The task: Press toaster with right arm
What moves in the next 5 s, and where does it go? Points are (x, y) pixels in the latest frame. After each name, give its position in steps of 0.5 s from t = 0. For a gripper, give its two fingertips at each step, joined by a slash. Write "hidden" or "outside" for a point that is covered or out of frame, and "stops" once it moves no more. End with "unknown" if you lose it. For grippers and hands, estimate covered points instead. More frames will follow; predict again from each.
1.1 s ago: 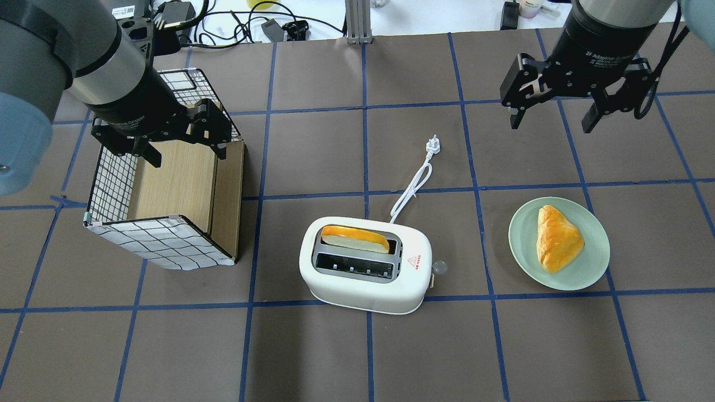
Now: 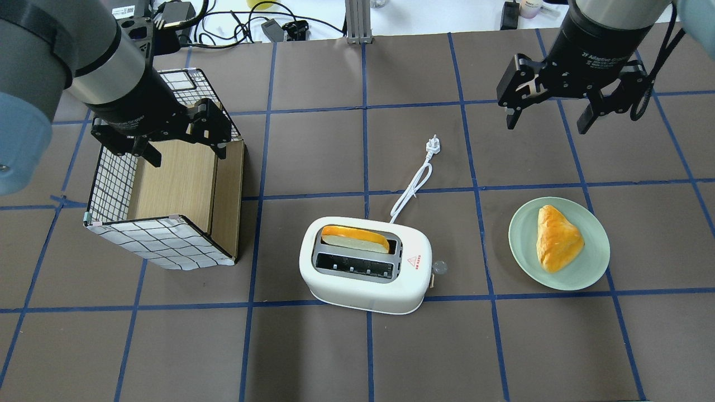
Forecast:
robot's right gripper: (509, 133)/(572, 138) (509, 136)/(573, 142) (506, 148)/(555, 153) (491, 179)/(497, 180) (474, 218)/(474, 218) (451, 256)/(451, 256) (443, 274)/(444, 274) (438, 278)/(439, 278) stops

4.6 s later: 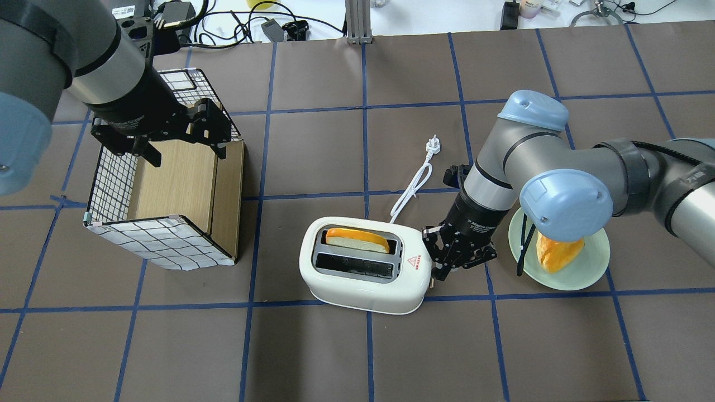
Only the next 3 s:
robot's right gripper: (435, 285)/(435, 285) (439, 277)/(439, 277) (446, 230)/(466, 235) (478, 168)/(535, 172) (521, 136)/(584, 137) (533, 134)/(600, 134) (537, 136)/(605, 136)

